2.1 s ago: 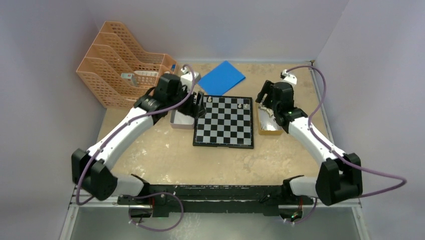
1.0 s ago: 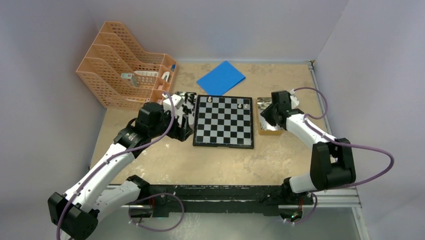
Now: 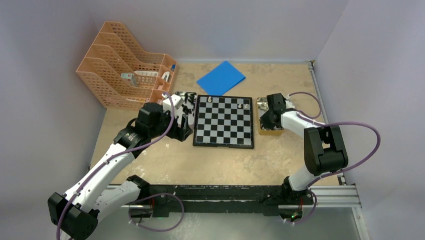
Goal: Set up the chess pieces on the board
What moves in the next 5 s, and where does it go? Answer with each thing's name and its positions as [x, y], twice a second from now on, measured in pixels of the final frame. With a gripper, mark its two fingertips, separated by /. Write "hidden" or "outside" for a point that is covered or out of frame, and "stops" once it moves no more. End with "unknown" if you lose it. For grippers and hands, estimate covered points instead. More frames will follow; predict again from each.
robot's right gripper: [262, 123]/[263, 123] [267, 118]/[267, 118] [267, 96]/[268, 96] [245, 85]/[245, 85] [240, 93]/[240, 93] [240, 97]/[241, 97] [240, 97]/[241, 97] [240, 98]/[241, 98] [239, 96]/[242, 96] [245, 90]/[250, 91] [268, 95]/[272, 96]

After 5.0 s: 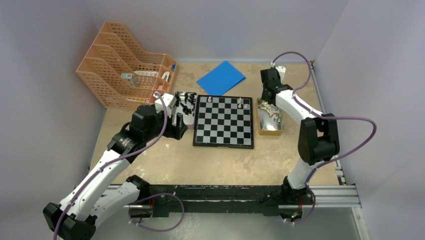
tall white chess piece: [267, 109] hidden hidden hidden [266, 111] hidden hidden hidden hidden hidden [226, 97]
robot's left gripper: [171, 120]/[187, 127] [172, 120]/[187, 127] [172, 121]/[187, 127] [173, 121]/[187, 127] [172, 121]/[187, 127] [173, 121]/[188, 127] [173, 121]/[188, 127] [173, 121]/[188, 127] [173, 121]/[188, 127] [187, 124]/[198, 129] [206, 120]/[212, 124]
robot's right gripper: [269, 96]/[273, 97] [270, 108]/[274, 108] [268, 112]/[273, 113] [267, 110]/[271, 111] [264, 110]/[270, 111] [264, 109]/[272, 108] [264, 111]/[271, 109] [265, 112]/[269, 111] [268, 108]/[269, 108] [254, 95]/[255, 95] [219, 97]/[220, 97]

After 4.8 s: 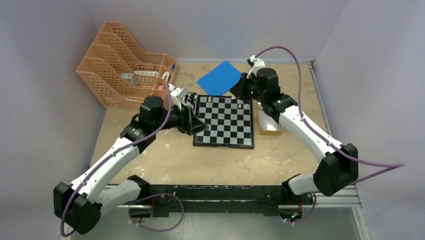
tall white chess piece: [232, 95] [216, 101] [210, 104] [207, 108] [205, 114] [205, 119] [204, 121] [204, 121] [204, 118] [210, 105] [216, 93]
robot's left gripper: [200, 121]/[208, 126] [209, 114]/[214, 118] [211, 106]/[215, 110] [209, 110]/[211, 112] [205, 118]/[206, 121] [205, 123]/[206, 126] [205, 125]/[206, 128] [204, 124]/[205, 127] [203, 123]/[205, 127] [191, 120]/[200, 130] [186, 127]/[196, 137]
robot's right gripper: [231, 90]/[232, 90] [212, 95]/[213, 95] [208, 98]/[208, 98] [207, 100]/[208, 100] [206, 105]/[209, 102] [202, 111]/[204, 109] [202, 114]/[205, 112] [202, 116]/[205, 114] [203, 117]/[204, 116] [214, 95]/[216, 94] [222, 98]/[224, 97]

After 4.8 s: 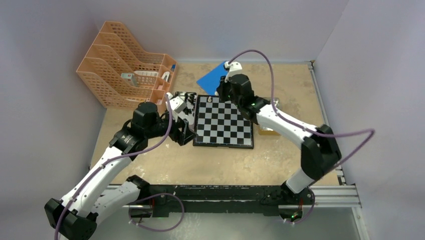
robot's right gripper: [218, 89]/[220, 88] [224, 95]/[226, 95] [224, 94]/[226, 94] [223, 94]/[225, 93] [223, 96]/[224, 95] [222, 95]/[224, 95] [221, 95]/[224, 94] [219, 92]/[227, 91] [246, 78]/[253, 78] [271, 91]/[276, 91] [269, 103]/[274, 103]

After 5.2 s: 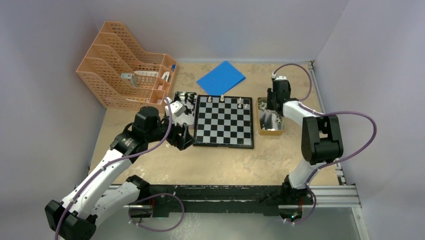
white chess bishop: [266, 107] hidden hidden hidden hidden hidden [227, 106] [209, 118] [206, 125] stops
robot's left gripper: [185, 130]/[196, 140] [184, 131]/[195, 141] [183, 130]/[194, 140] [183, 129]/[194, 140] [180, 127]/[192, 137] [191, 124]/[198, 140] [204, 121]/[204, 139] [207, 117]/[205, 133] [208, 117]/[206, 130] [209, 122]/[207, 132] [209, 123]/[208, 128]
robot's right gripper: [270, 105]/[275, 105] [267, 105]/[271, 105] [266, 107]/[270, 106] [266, 108]/[269, 107] [269, 103]/[270, 103] [265, 96]/[265, 96] [223, 105]/[224, 104] [210, 122]/[210, 121] [207, 127]/[207, 126] stops

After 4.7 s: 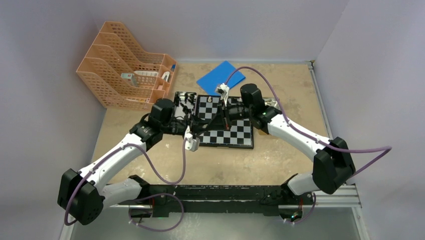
white chess bishop: [204, 127] [204, 123] [207, 121] [207, 116] [207, 115] [207, 115] [209, 106] [215, 90] hidden hidden hidden
robot's left gripper: [209, 124]/[208, 129] [209, 121]/[209, 125] [209, 120]/[210, 124] [208, 113]/[210, 117] [208, 113]/[210, 116] [208, 113]/[210, 116] [206, 113]/[211, 120] [198, 119]/[207, 138] [189, 121]/[200, 140] [184, 120]/[196, 138] [183, 119]/[196, 138]
robot's right gripper: [206, 127]/[207, 127] [205, 124]/[206, 122] [208, 114]/[211, 112] [208, 112]/[211, 110] [208, 112]/[210, 110] [208, 112]/[209, 112] [211, 108]/[212, 108] [220, 86]/[221, 86] [233, 90]/[234, 90] [236, 93]/[237, 93] [235, 96]/[236, 96]

